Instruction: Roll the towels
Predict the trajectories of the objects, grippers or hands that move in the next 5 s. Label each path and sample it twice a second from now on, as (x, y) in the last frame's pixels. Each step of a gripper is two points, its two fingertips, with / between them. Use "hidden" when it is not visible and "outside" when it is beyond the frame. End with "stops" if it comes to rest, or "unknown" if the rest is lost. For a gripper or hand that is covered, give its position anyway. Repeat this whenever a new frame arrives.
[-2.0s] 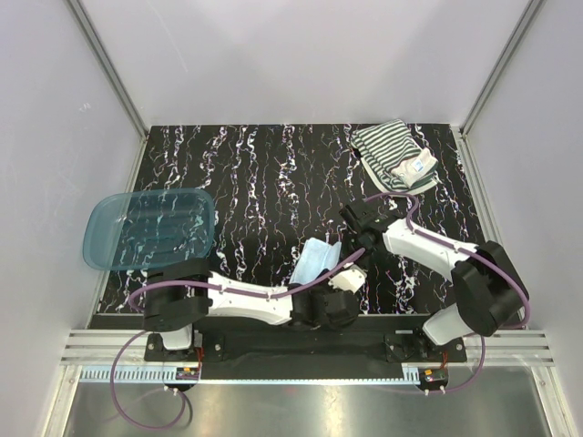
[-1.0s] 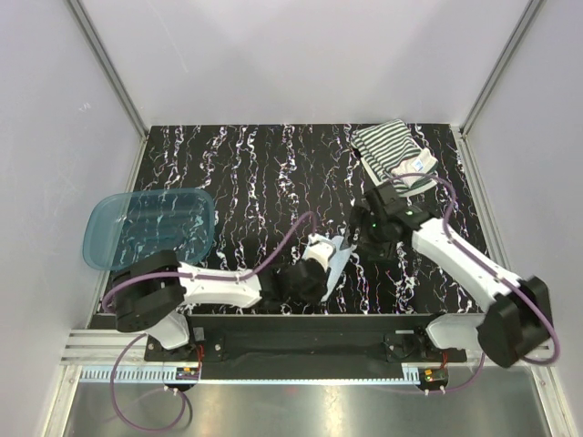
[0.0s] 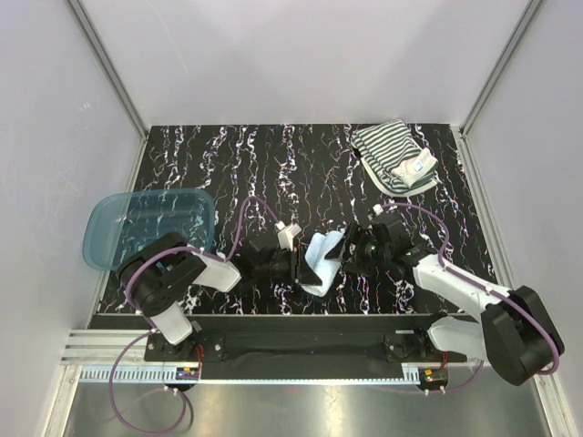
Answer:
light blue rolled towel: (322, 261) (322, 261) (320, 260) (318, 259) (319, 258) hidden hidden (320, 252) stops
robot's left gripper: (318, 282)/(321, 282) (316, 281)/(319, 281) (304, 280)/(316, 280) (300, 263)/(323, 274) (312, 275)/(335, 293) (308, 279)/(329, 293) (310, 277)/(322, 283) (306, 271)/(318, 276) (306, 269)/(320, 273) (308, 269)/(320, 273) (309, 269)/(325, 274)
robot's right gripper: (327, 257)/(344, 267) (327, 260)/(335, 264) (327, 261)/(329, 261) (327, 260)/(328, 261) (326, 264)/(328, 264) (327, 265)/(329, 265) (323, 258)/(344, 263) (334, 231)/(356, 240) (324, 245)/(342, 255) (316, 245)/(330, 254) (318, 250)/(319, 251)

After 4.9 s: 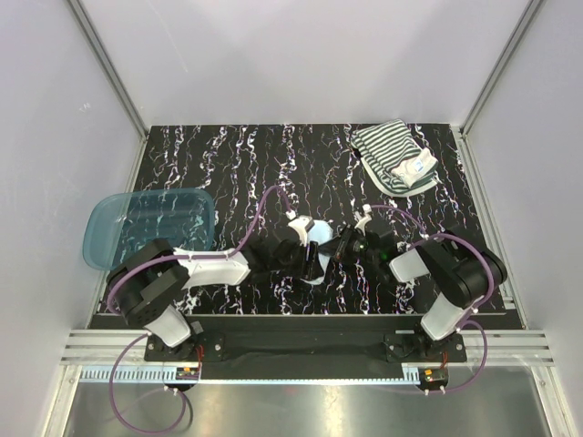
light blue rolled towel: (318, 250) (316, 244) (318, 219) (317, 210) (292, 201) (262, 192) (225, 183) (191, 203) (187, 219) (195, 226) (197, 227)
robot's left gripper: (310, 269)/(323, 274) (288, 260)/(314, 266) (276, 214)/(298, 216) (296, 208)/(310, 212) (306, 203)/(310, 207) (297, 207)/(299, 207) (216, 185)/(219, 183) (181, 212)/(186, 210) (184, 217)/(188, 216) (195, 230)/(198, 228) (179, 233)/(202, 222)
robot's right gripper: (317, 250)/(319, 251) (317, 242)/(319, 243) (320, 217)/(321, 217) (319, 208)/(319, 208) (315, 202)/(315, 202) (315, 206)/(317, 206) (322, 213)/(334, 215) (319, 223)/(332, 225) (319, 226)/(331, 227) stops

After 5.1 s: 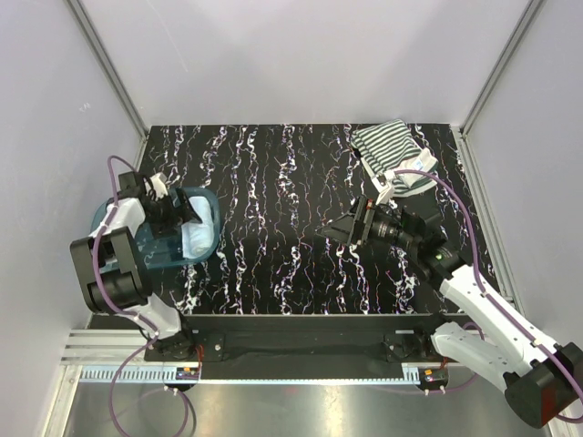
green and white striped towel: (394, 158) (394, 158) (394, 158) (394, 158) (393, 161) (384, 174) (369, 195) (353, 216) (345, 227) stops
robot's left gripper: (177, 232)/(200, 220) (159, 182)/(188, 174) (239, 229)/(262, 233) (233, 241)/(258, 245) (231, 241)/(257, 245) (229, 241)/(255, 244) (223, 237)/(250, 241) (278, 256)/(303, 275) (327, 249)/(337, 257) (338, 246)/(349, 254) (336, 250)/(345, 256)
robot's right gripper: (319, 231)/(331, 231) (324, 200)/(345, 205) (402, 169)/(421, 186) (408, 169)/(421, 181) (410, 174)/(410, 174) (366, 150)/(366, 150) (331, 241)/(360, 246) (358, 212)/(388, 221) (376, 212)/(406, 224) (379, 215)/(409, 227) (380, 216)/(410, 227)

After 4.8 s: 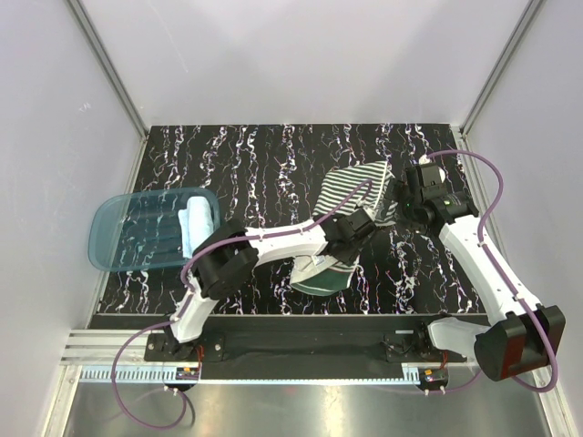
green and white striped towel: (345, 227) (345, 227) (345, 227) (333, 231) (320, 235) (310, 238) (304, 233) (306, 237) (309, 242) stops
robot's left gripper: (335, 249)/(348, 258) (338, 252)/(340, 253) (337, 246)/(338, 247) (301, 226)/(302, 226) (231, 227)/(233, 227) (231, 235)/(233, 235) (229, 221)/(230, 221) (192, 200)/(194, 200) (207, 214)/(208, 214) (212, 216)/(213, 216) (216, 215)/(218, 215)
robot's right gripper: (380, 217)/(410, 228) (379, 216)/(408, 227) (378, 216)/(408, 227) (379, 203)/(408, 215) (364, 170)/(387, 183) (367, 197)/(383, 206) (378, 213)/(378, 213) (446, 198)/(446, 198) (419, 228)/(438, 249) (408, 193)/(425, 209) (401, 190)/(417, 200)

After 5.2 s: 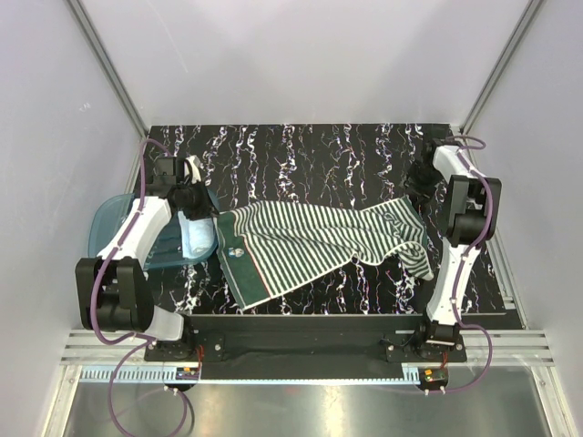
green and white striped towel: (311, 244) (311, 244) (312, 242) (320, 251) (328, 260) (335, 266) (335, 240) (337, 222) stops
robot's left gripper: (217, 214)/(218, 214) (217, 214)/(219, 214) (218, 210)/(219, 210) (214, 197)/(216, 198) (209, 189)/(211, 190) (247, 195)/(248, 195) (243, 172)/(244, 172) (233, 166)/(234, 166) (220, 168)/(244, 164) (216, 158)/(244, 155) (231, 247)/(261, 245)
robot's right gripper: (402, 198)/(415, 205) (403, 199)/(403, 199) (410, 189)/(410, 189) (485, 161)/(485, 161) (509, 189)/(509, 189) (446, 194)/(446, 194) (436, 169)/(436, 169) (444, 169)/(444, 169) (429, 160)/(449, 175) (434, 145)/(459, 164) (409, 195)/(433, 214)

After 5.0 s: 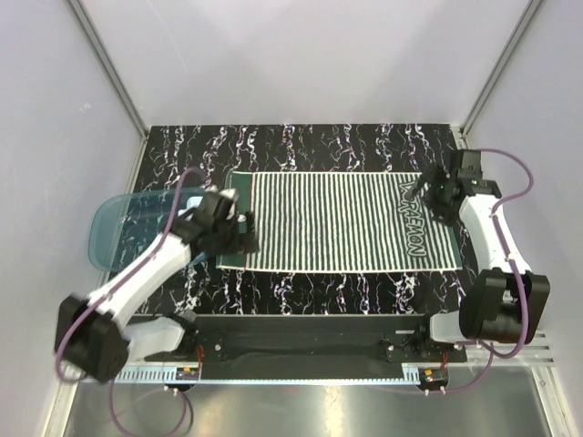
light blue rolled towel: (197, 227) (197, 227) (196, 219) (195, 214) stops
green and white striped towel: (337, 222) (337, 222) (337, 222) (337, 222) (337, 222) (338, 222) (339, 221) (339, 221) (340, 220) (347, 221) (350, 218)
robot's left gripper: (228, 251)/(258, 248) (208, 275)/(229, 259) (206, 267)/(222, 255) (211, 267)/(222, 258) (222, 262)/(222, 262) (218, 247)/(218, 247) (219, 244)/(219, 244) (220, 242)/(220, 242) (219, 242)/(219, 242) (233, 248)/(233, 248) (231, 210)/(231, 210)
robot's right gripper: (408, 197)/(432, 216) (403, 199)/(427, 218) (400, 203)/(423, 222) (399, 203)/(422, 222) (403, 206)/(427, 225) (440, 227)/(459, 251) (447, 244)/(462, 269) (451, 260)/(453, 264) (455, 255)/(455, 255) (464, 253)/(464, 253) (448, 216)/(448, 216)

